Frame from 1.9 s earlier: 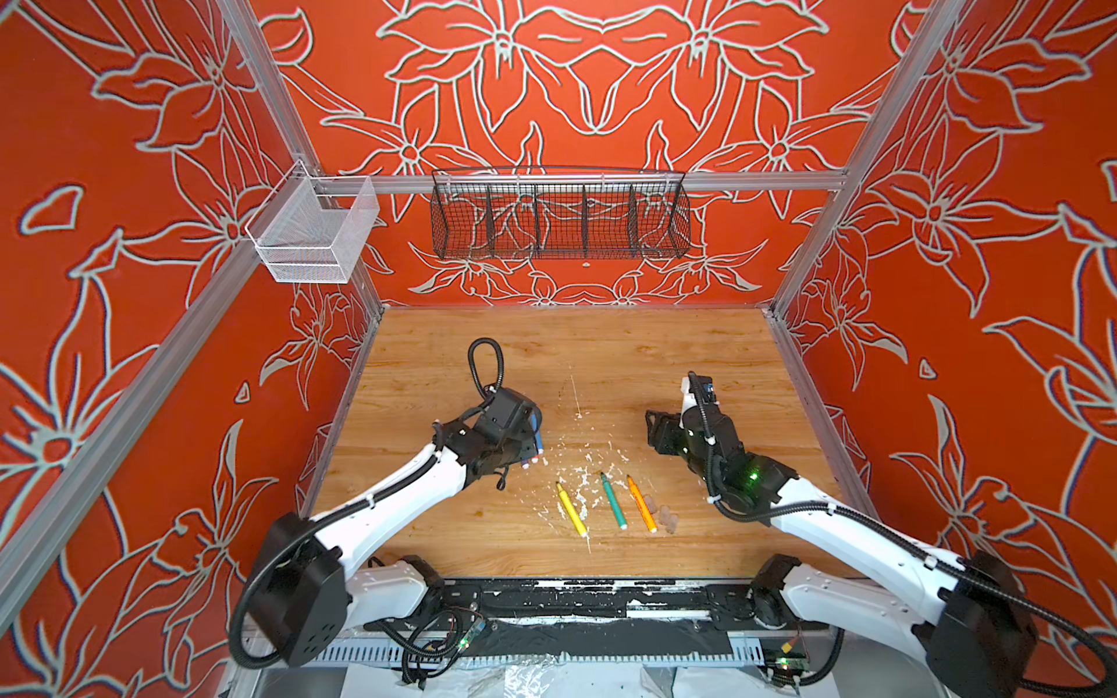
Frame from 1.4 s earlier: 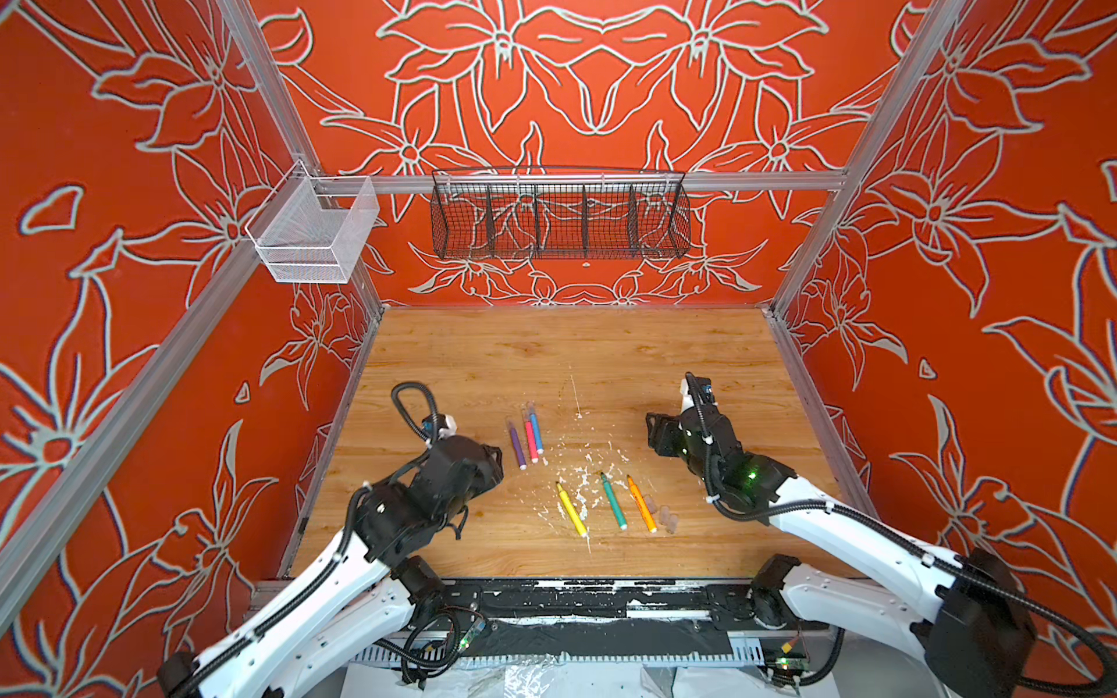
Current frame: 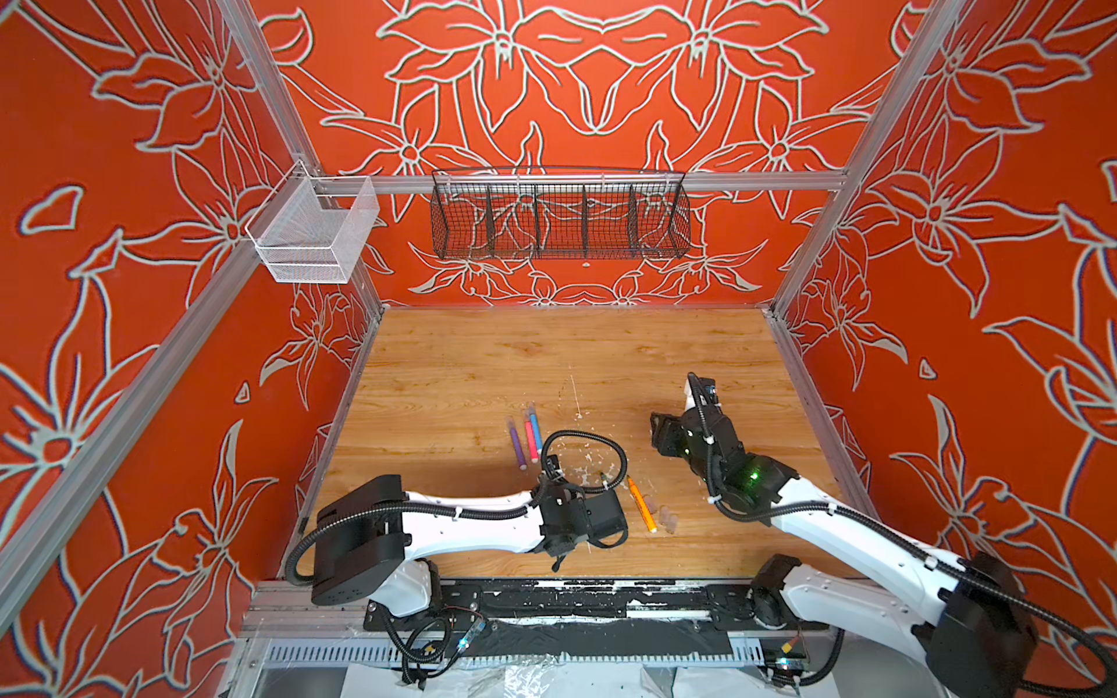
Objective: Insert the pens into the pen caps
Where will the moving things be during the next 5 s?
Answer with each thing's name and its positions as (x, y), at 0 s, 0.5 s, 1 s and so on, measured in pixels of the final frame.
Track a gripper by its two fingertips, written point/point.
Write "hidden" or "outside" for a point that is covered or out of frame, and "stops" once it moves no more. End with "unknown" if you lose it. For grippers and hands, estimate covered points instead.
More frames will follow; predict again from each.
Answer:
left gripper: (574, 522)/(595, 515) (572, 517)/(590, 512) (574, 509)/(585, 504) (581, 485)/(590, 482) (590, 450)/(599, 447) stops
right gripper: (651, 415)/(654, 424) (651, 414)/(653, 422) (651, 414)/(653, 423) (651, 415)/(654, 424) (651, 415)/(654, 424) (634, 415)/(638, 424) (618, 415)/(621, 424) (611, 421)/(615, 429) (607, 428)/(611, 435) (600, 427)/(603, 434) (598, 424)/(601, 433)

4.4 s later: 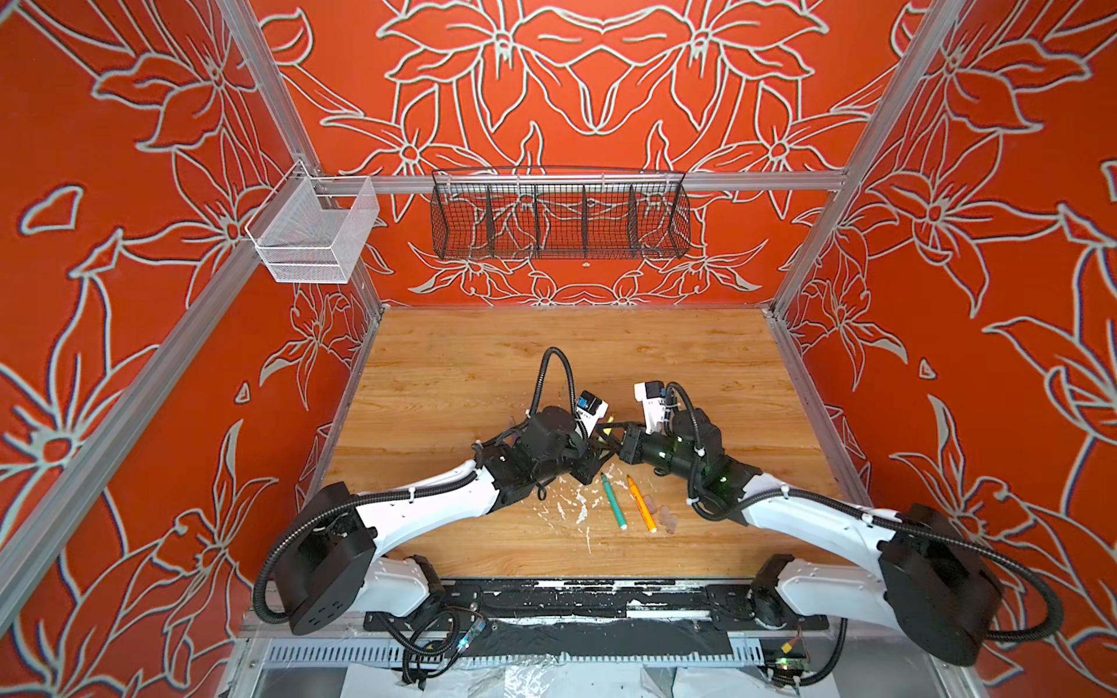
yellow pen: (602, 443) (599, 440) (600, 438) (570, 423) (565, 420) (564, 419) (564, 419) (564, 419) (564, 419) (567, 423) (578, 433)
left gripper: (597, 448)/(609, 452) (593, 447)/(606, 450) (593, 443)/(606, 447) (566, 426)/(584, 426) (562, 424)/(579, 424) (561, 423)/(578, 423) (560, 422)/(578, 422) (560, 422)/(578, 422) (560, 422)/(578, 422) (564, 427)/(582, 427) (575, 436)/(594, 436)
right gripper: (600, 428)/(604, 435) (597, 424)/(600, 433) (600, 426)/(604, 433) (652, 453)/(657, 462) (673, 505)/(679, 516) (667, 511)/(673, 523) (664, 514)/(672, 527) (662, 516)/(671, 526) (661, 518)/(669, 524) (672, 469)/(675, 477) (686, 410)/(687, 419)

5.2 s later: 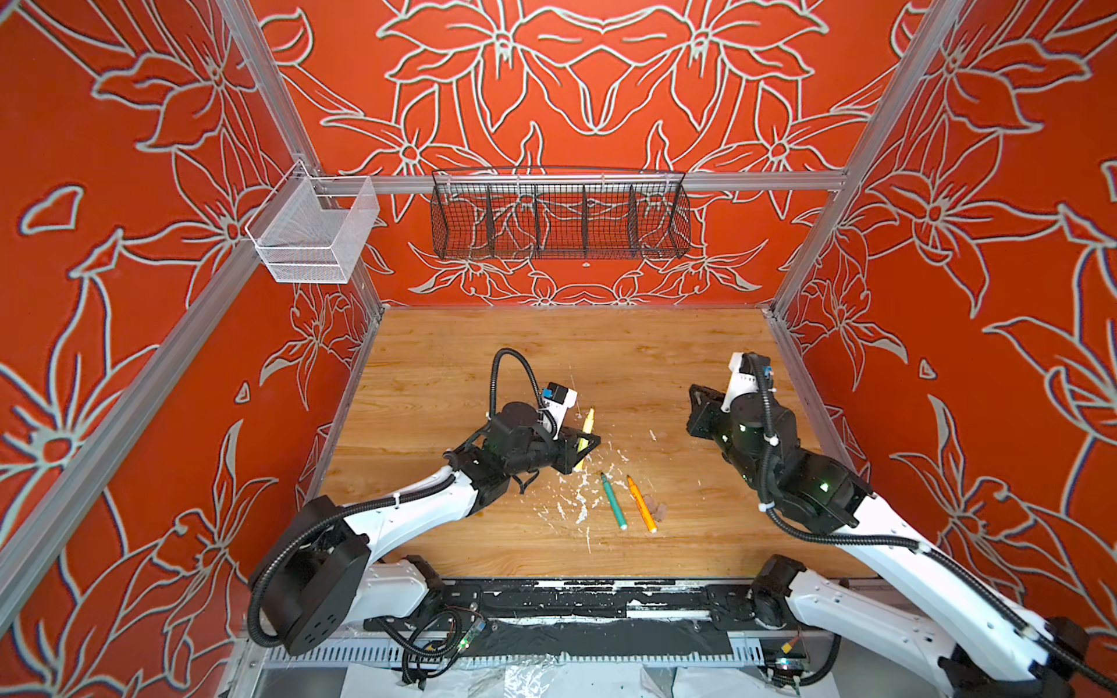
yellow pen: (585, 438) (608, 448) stops
left gripper: (581, 440)/(600, 440) (605, 449)/(624, 452) stops
right gripper: (691, 387)/(693, 396) (665, 394)/(667, 402) (643, 399)/(645, 406) (627, 401)/(631, 408) stops

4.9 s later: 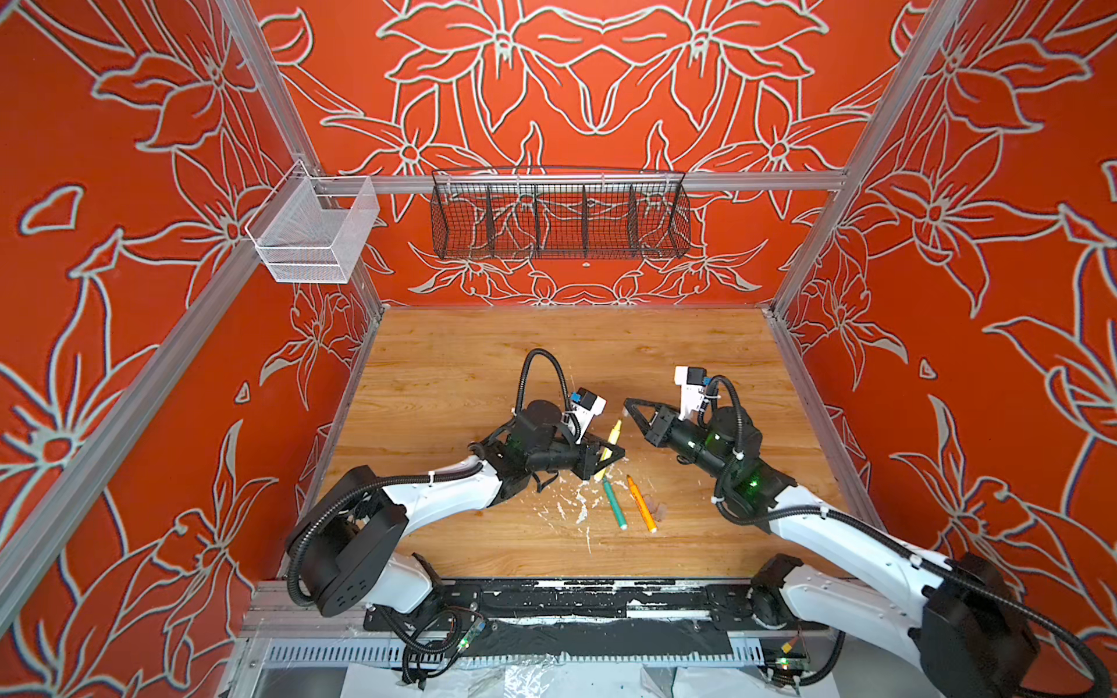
yellow pen: (609, 448) (609, 447) (596, 445) (589, 442) (604, 444) (613, 449) (610, 442) (603, 420) (593, 401) (568, 384) (537, 365)
clear pen cap: (625, 410) (620, 412) (604, 415) (598, 408) (613, 417) (623, 424) (620, 420) (612, 399) (603, 380) (572, 363) (533, 344)
left gripper: (604, 450)/(625, 452) (604, 448)/(625, 452) (592, 446)/(613, 446) (586, 439)/(607, 439) (599, 445)/(620, 447) (606, 452)/(627, 454) (604, 447)/(624, 449) (597, 423)/(617, 425) (588, 405)/(606, 408) (564, 388)/(580, 389) (533, 369)/(549, 368)
right gripper: (625, 401)/(628, 408) (618, 405)/(621, 412) (602, 408)/(605, 415) (593, 410)/(596, 418) (615, 407)/(619, 414) (620, 411)/(623, 419) (615, 405)/(618, 414) (608, 381)/(611, 392) (604, 366)/(603, 380) (603, 380)/(603, 393) (603, 400)/(605, 410)

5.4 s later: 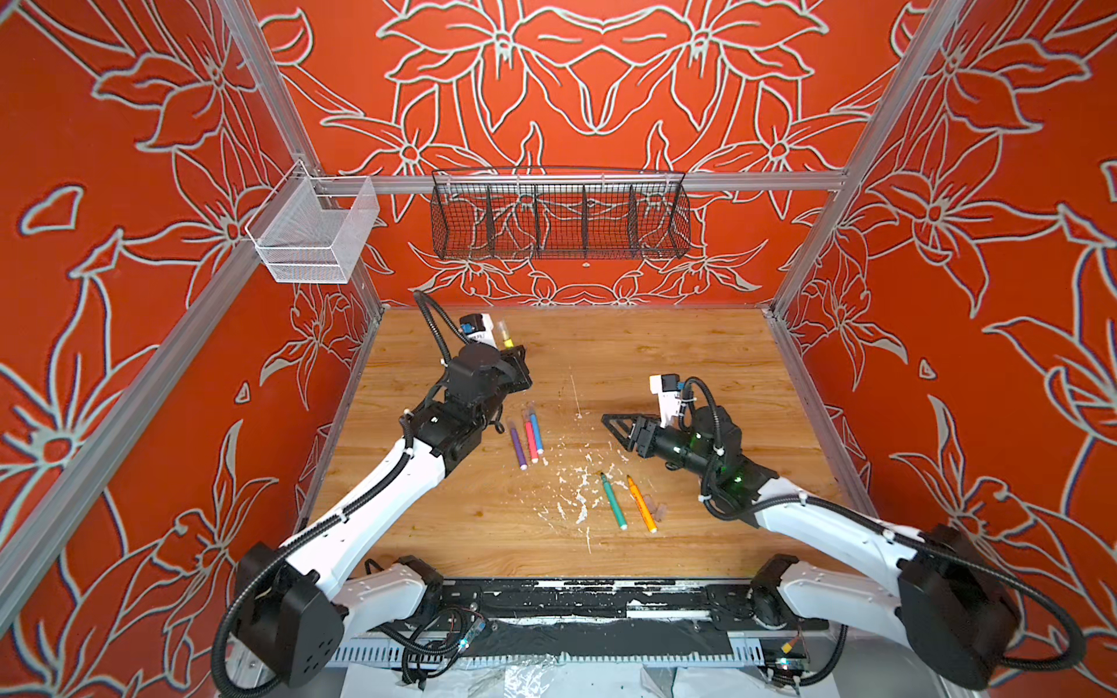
yellow pen: (511, 349) (494, 457) (494, 464) (494, 459) (503, 454) hidden hidden hidden hidden (504, 450) (504, 450)
clear pen cap: (503, 328) hidden hidden hidden hidden hidden hidden hidden hidden (494, 433) (494, 433)
left gripper: (508, 354)/(524, 351) (490, 461)/(503, 457) (490, 464)/(503, 461) (489, 459)/(501, 455) (497, 454)/(510, 449) (507, 459)/(520, 453) (517, 471)/(532, 464) (527, 483)/(545, 475) (575, 500)/(594, 492) (612, 512)/(633, 505) (612, 506)/(631, 499)
right gripper: (602, 415)/(606, 424) (628, 414)/(630, 422) (632, 421)/(632, 428) (632, 419)/(634, 426) (634, 421)/(635, 428) (638, 421)/(638, 428) (642, 418)/(642, 425) (646, 415)/(646, 422) (656, 419)/(656, 427) (666, 422)/(666, 431) (669, 422)/(669, 431)

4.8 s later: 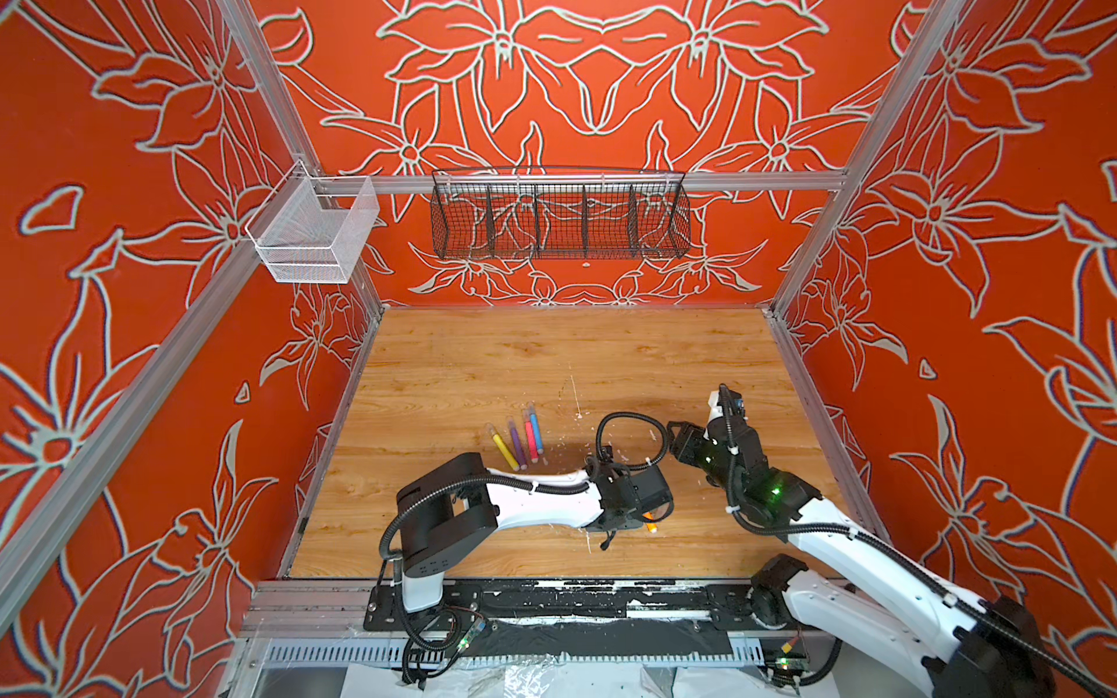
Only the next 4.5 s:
left gripper: (611, 508)/(630, 501) (614, 504)/(632, 497) (613, 503)/(625, 497) (613, 497)/(625, 492) (614, 492)/(625, 487) (614, 471)/(625, 466) (611, 451)/(622, 448) (607, 450)/(618, 450) (614, 448)/(625, 450) (618, 452)/(628, 454)
right gripper: (668, 422)/(668, 431) (670, 422)/(670, 431) (670, 424)/(670, 433) (671, 423)/(671, 432) (672, 423)/(672, 431) (668, 422)/(669, 431) (656, 420)/(657, 428) (635, 415)/(637, 422) stops

